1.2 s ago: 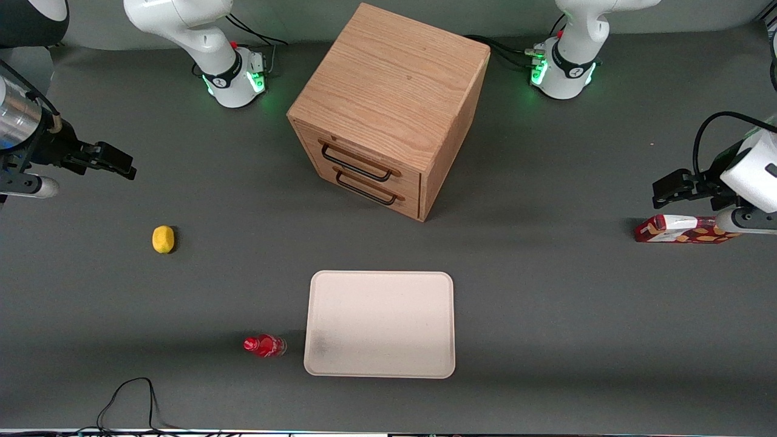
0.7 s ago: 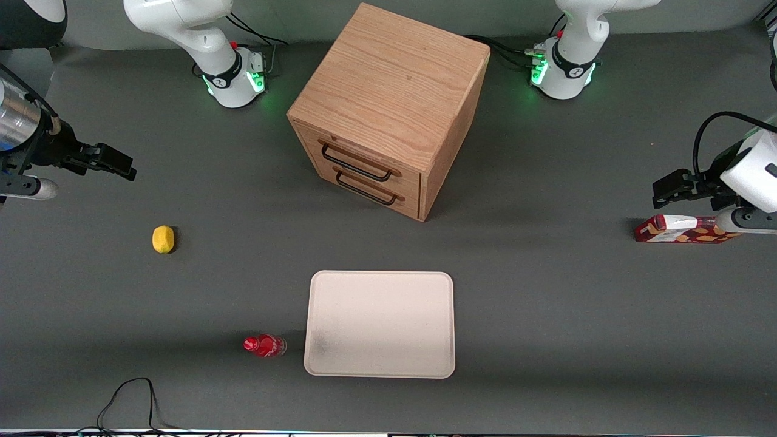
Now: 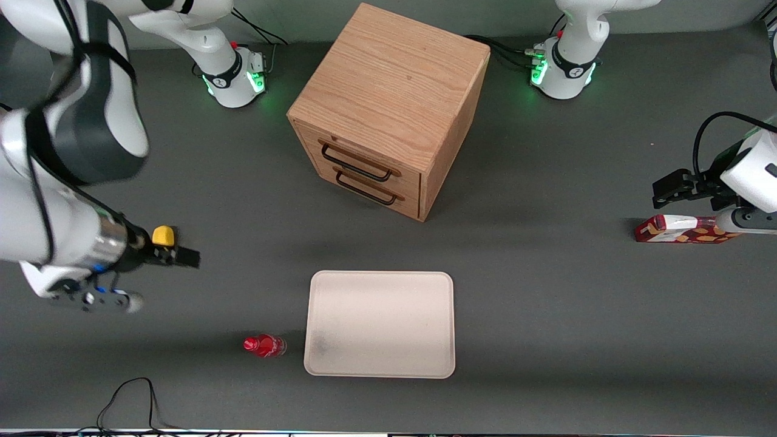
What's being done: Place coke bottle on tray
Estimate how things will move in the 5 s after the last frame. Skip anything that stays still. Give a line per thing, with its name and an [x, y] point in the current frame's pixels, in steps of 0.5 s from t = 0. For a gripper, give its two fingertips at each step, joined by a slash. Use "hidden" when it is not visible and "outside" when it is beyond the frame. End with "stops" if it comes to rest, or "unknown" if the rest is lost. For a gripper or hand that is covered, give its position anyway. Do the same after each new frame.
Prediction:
red coke bottle: [265, 346] [265, 346] [265, 346] [265, 346] [265, 346] [267, 344] [245, 332] [261, 334] [296, 343] [311, 349] [319, 353]
gripper: [154, 259]/[197, 263] [203, 324]/[242, 327] [232, 341]/[268, 343] [236, 346]/[269, 348] [243, 349]/[269, 350] [252, 350]/[266, 351] [225, 338]/[240, 337] [215, 317]/[232, 314] [273, 339]/[289, 335] [298, 352]/[312, 348] [303, 352]/[317, 348]

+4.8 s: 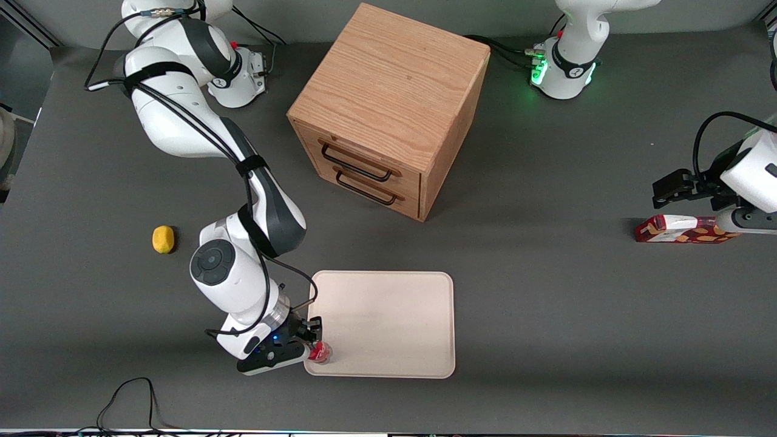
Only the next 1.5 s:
gripper: [301, 351]/[314, 347] [297, 354]/[323, 347] [269, 343]/[308, 336] [171, 242]/[209, 243]

